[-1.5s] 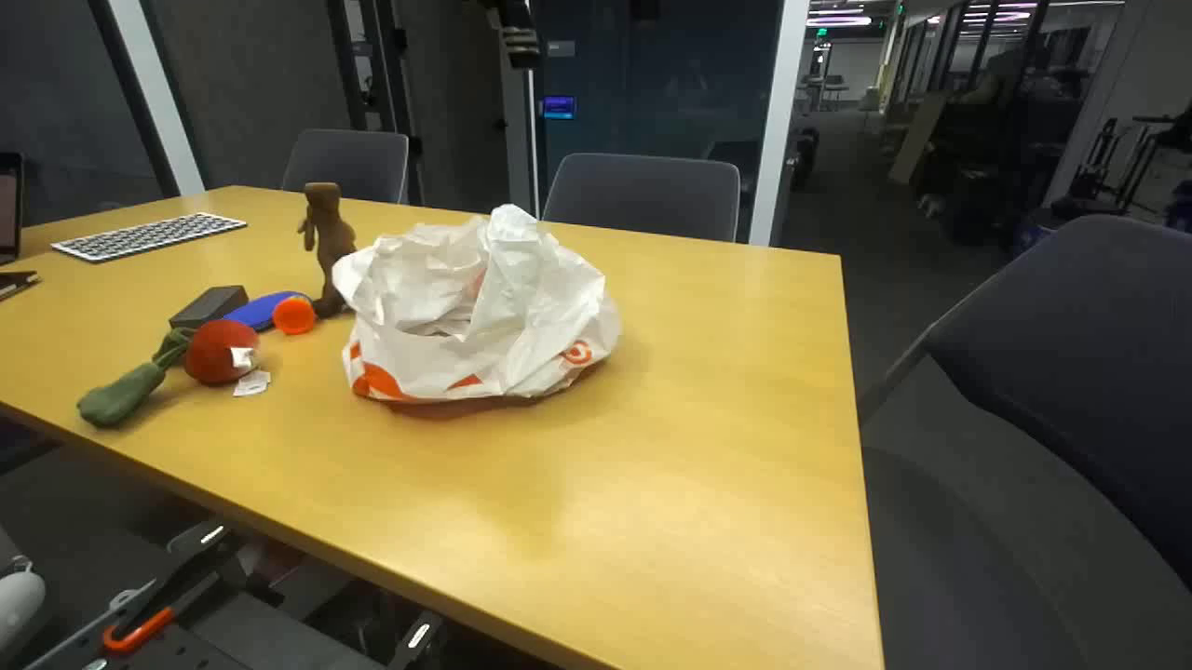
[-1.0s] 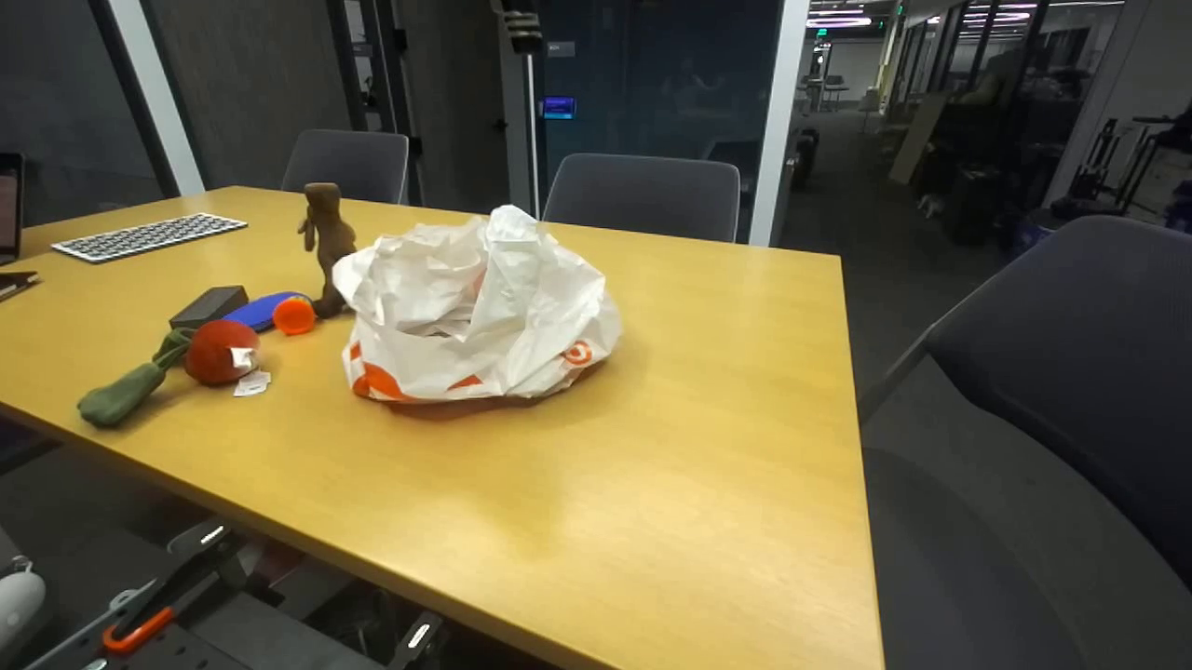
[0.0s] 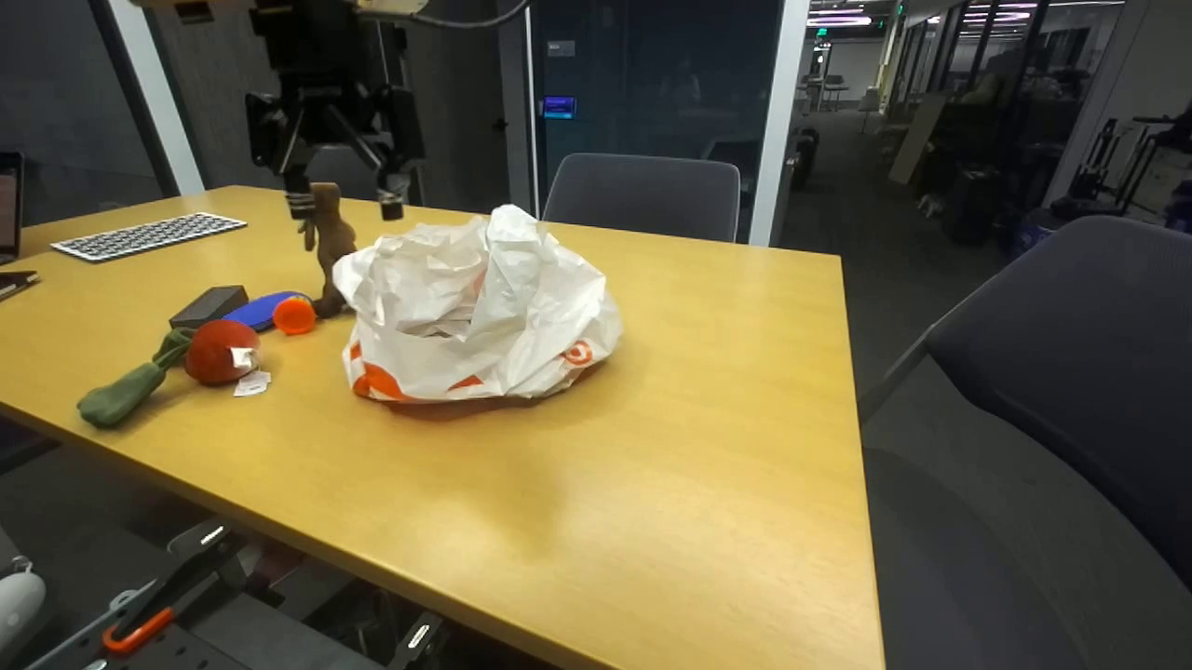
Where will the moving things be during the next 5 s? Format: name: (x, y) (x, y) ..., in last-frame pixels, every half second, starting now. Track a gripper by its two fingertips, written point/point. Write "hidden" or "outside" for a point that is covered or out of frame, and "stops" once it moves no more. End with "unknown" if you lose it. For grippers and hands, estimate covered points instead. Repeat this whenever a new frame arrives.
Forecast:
red radish plush with green leaves: (179, 370) (179, 370) (179, 371) (178, 374) (181, 366) (195, 326) (210, 287) (237, 181) (340, 137) (441, 160) (457, 236)
gripper: (398, 216)/(314, 218) (275, 252)/(184, 258) (219, 287)/(124, 301) (222, 340)/(128, 357) (230, 363)/(168, 380) (247, 367)/(235, 370) (222, 315)/(222, 315) (227, 161)/(227, 161) (356, 130)/(356, 130) (464, 144)/(464, 144) (484, 243)/(484, 243)

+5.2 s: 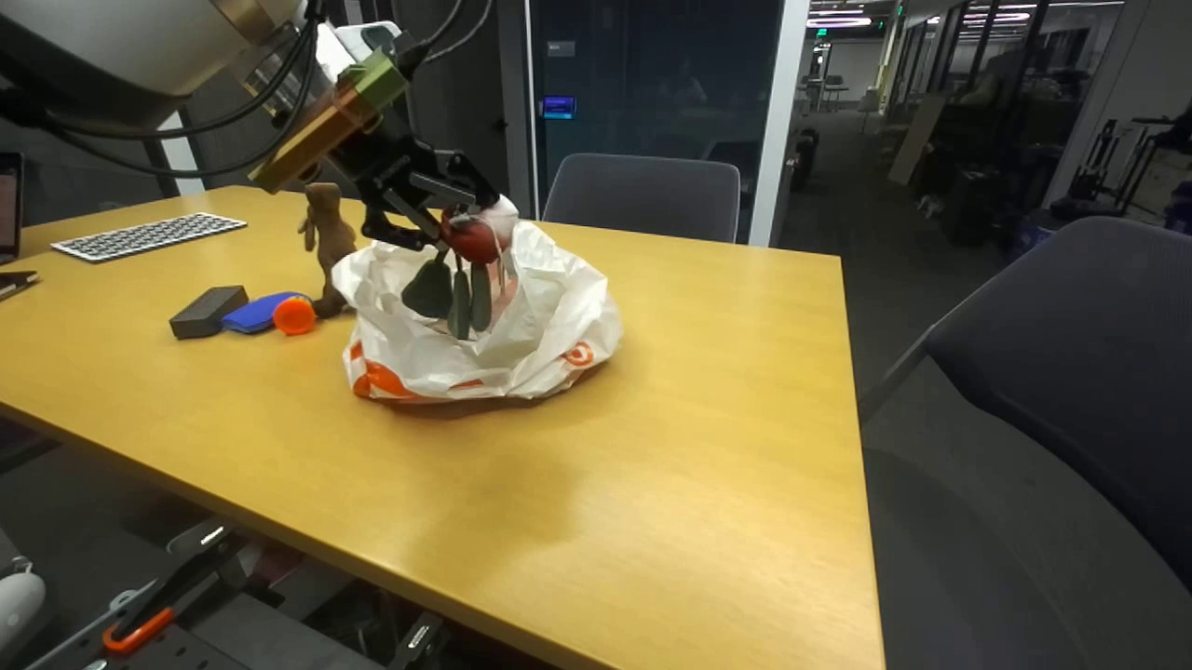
red radish plush with green leaves: (464, 266) (454, 294) (445, 322) stops
gripper: (471, 257)/(471, 257) (428, 302)/(428, 302) (440, 300)/(405, 311) (393, 189)/(314, 209) (304, 187)/(217, 205) (286, 215)/(209, 238) (300, 216)/(227, 240) (286, 197)/(217, 218) (310, 194)/(250, 218) (347, 212)/(296, 236) (359, 240)/(319, 259)

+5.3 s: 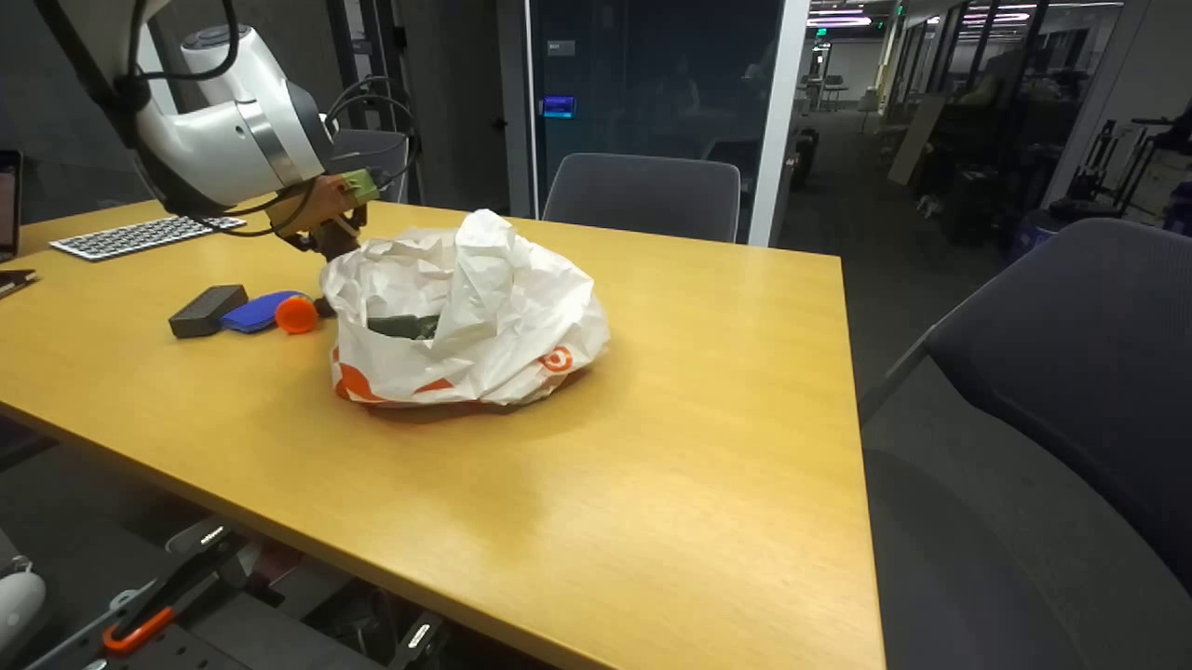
brown plush animal: (337, 249) (337, 235) (363, 114) (406, 39) (353, 175) (382, 229) (423, 270) (430, 289) (420, 285) (410, 280) (396, 280)
gripper: (355, 247)/(332, 258) (341, 230)/(333, 234) (358, 90)/(350, 95) outside/(403, 1) (354, 154)/(345, 160) (448, 225)/(438, 231) (471, 242)/(460, 247) (431, 265)/(420, 267) (443, 270)/(425, 274) (443, 257)/(387, 267) (451, 201)/(388, 230)

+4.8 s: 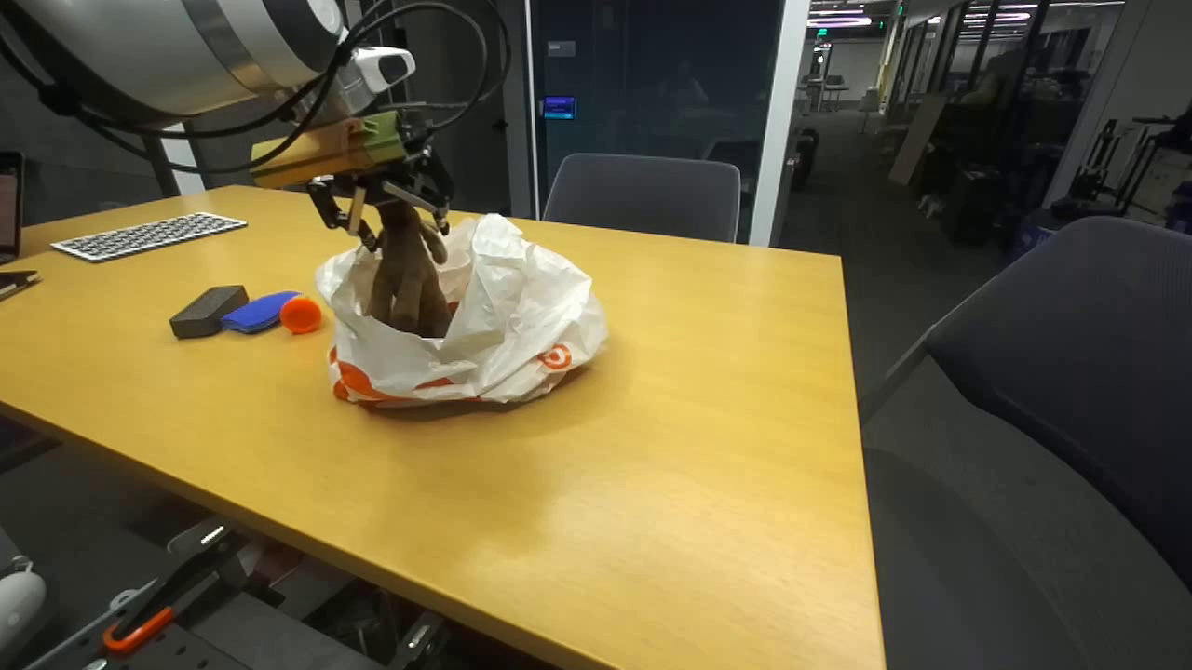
brown plush animal: (404, 277) (383, 284) (380, 282) (378, 279) (379, 280) stops
small orange cup: (302, 314) (302, 314) (302, 314) (302, 314) (302, 314) (302, 314) (305, 314) (305, 299) (345, 172) (438, 180) (472, 238)
gripper: (443, 232)/(377, 248) (412, 144)/(351, 181) (308, 163)/(234, 182) (290, 248)/(215, 266) (319, 268)/(252, 289) (337, 292)/(275, 312) (331, 313)/(282, 326) (327, 304)/(291, 313) (362, 172)/(328, 183) (477, 154)/(444, 169) (496, 261)/(461, 272)

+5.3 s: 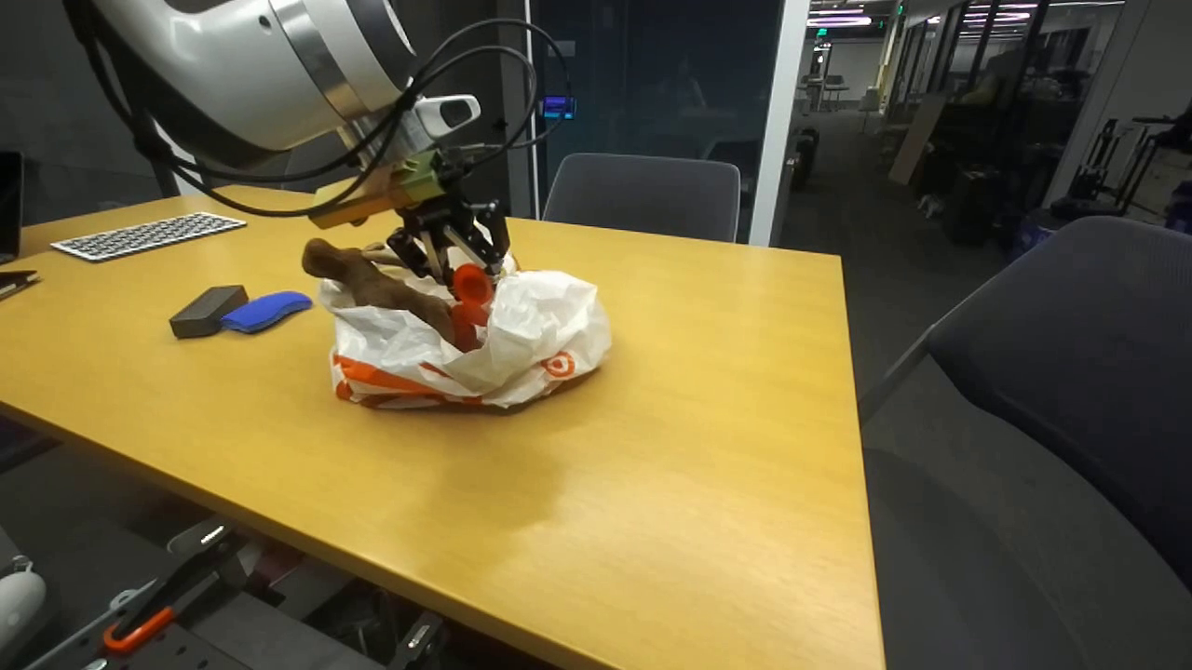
dark grey block: (209, 311) (209, 311) (209, 311) (209, 311) (209, 311) (209, 309) (209, 307) (209, 306) (216, 295) (241, 232) (277, 177)
gripper: (499, 289)/(464, 298) (498, 277)/(445, 290) (404, 205)/(340, 214) (285, 231)/(209, 233) (220, 279)/(134, 280) (218, 317)/(136, 332) (221, 299)/(144, 312) (234, 311)/(161, 321) (231, 312)/(187, 318) (230, 292)/(188, 297) (300, 167)/(261, 174)

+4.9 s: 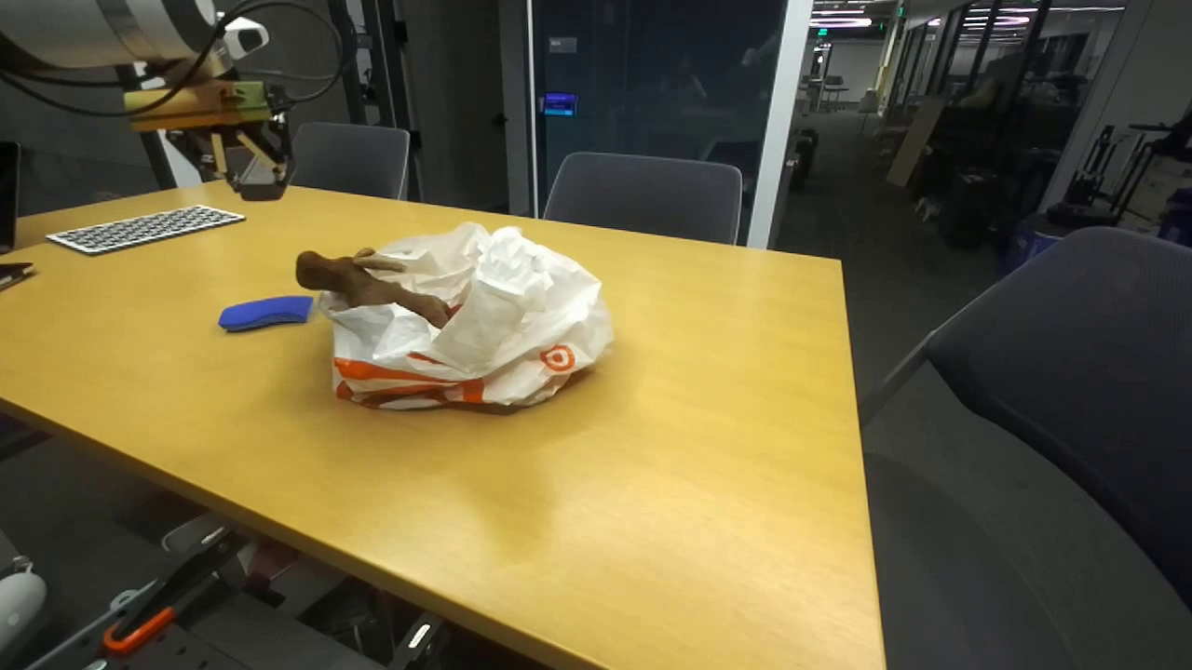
dark grey block: (263, 177) (372, 178) (482, 179) (445, 261) hidden hidden hidden hidden hidden hidden hidden
gripper: (283, 183)/(243, 188) (422, 136)/(388, 150) (485, 175)/(452, 198) (454, 259)/(416, 279) (465, 289)/(414, 315) (428, 260)/(363, 280) (335, 230)/(264, 243) (264, 276)/(186, 296) (247, 292)/(179, 322) (260, 291)/(213, 329) (257, 295)/(217, 334)

